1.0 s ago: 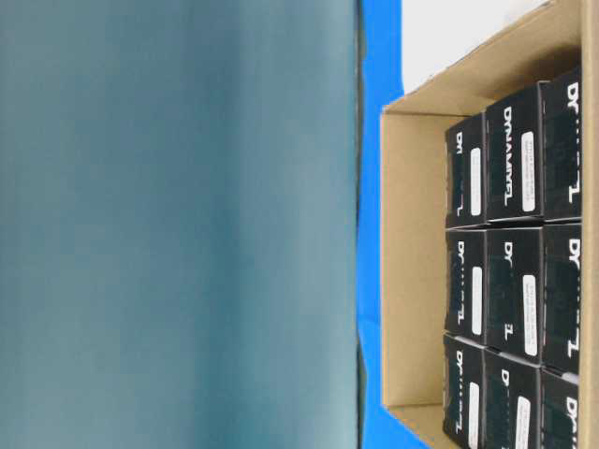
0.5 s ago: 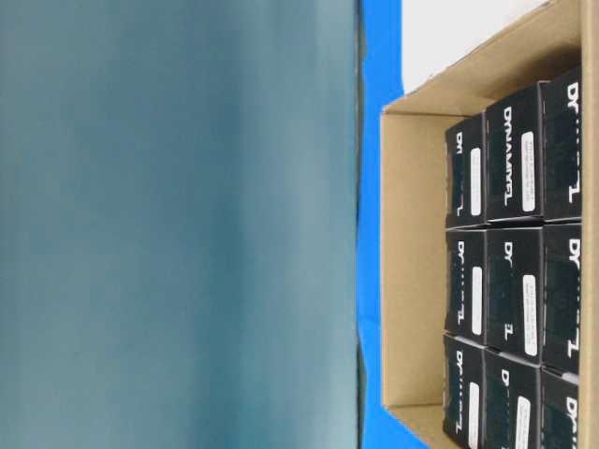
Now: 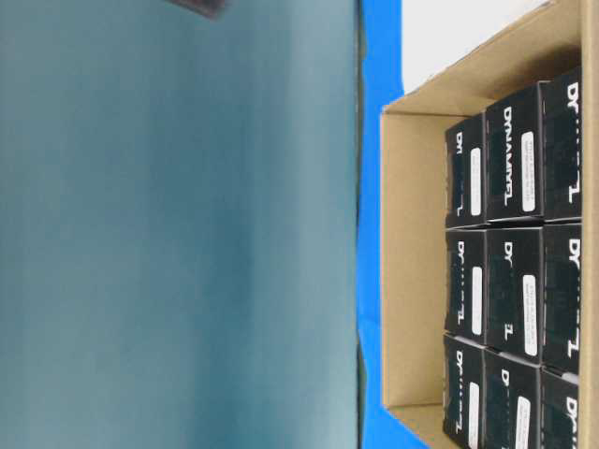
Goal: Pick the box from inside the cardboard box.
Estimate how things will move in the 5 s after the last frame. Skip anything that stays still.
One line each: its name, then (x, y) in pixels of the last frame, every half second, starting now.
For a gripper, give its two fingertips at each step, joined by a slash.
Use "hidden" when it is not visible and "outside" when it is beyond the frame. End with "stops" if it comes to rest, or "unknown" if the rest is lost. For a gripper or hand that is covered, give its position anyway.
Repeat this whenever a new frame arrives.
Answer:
small black Dynamixel box: (492, 171) (492, 171) (492, 171) (492, 171) (492, 171) (489, 172) (481, 173) (474, 174) (474, 174) (442, 178) (328, 129)
black robot gripper: (223, 9)/(217, 11) (314, 82)/(304, 86) (375, 135)/(361, 142) (419, 165)/(402, 169) (462, 173)/(438, 175) (487, 172)/(460, 174) (490, 171)/(463, 173) (493, 170)/(466, 172) (507, 172)/(479, 174) (463, 178)/(439, 179) (338, 124)/(323, 129)

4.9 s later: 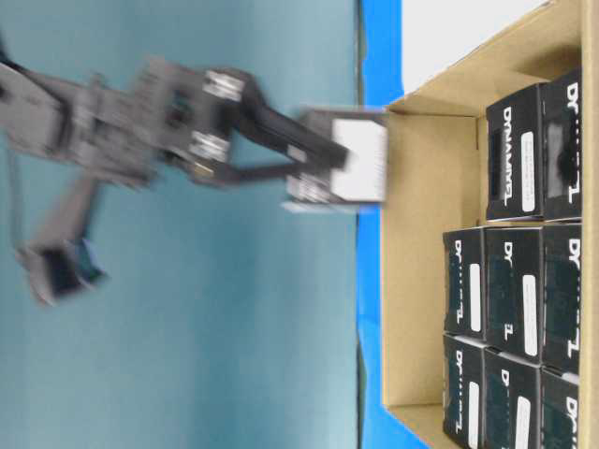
small black Dynamixel box: (337, 159) (307, 56) (359, 17) (398, 14) (434, 20) (447, 20) stops
black robot gripper: (347, 157)/(331, 160) (317, 45)/(303, 55) (372, 4)/(353, 16) (414, 0)/(393, 13) (454, 9)/(430, 22) (468, 7)/(443, 21) (467, 9)/(438, 28) (422, 19)/(392, 40) (289, 38)/(267, 56) (231, 28)/(215, 54) (182, 14)/(173, 49)

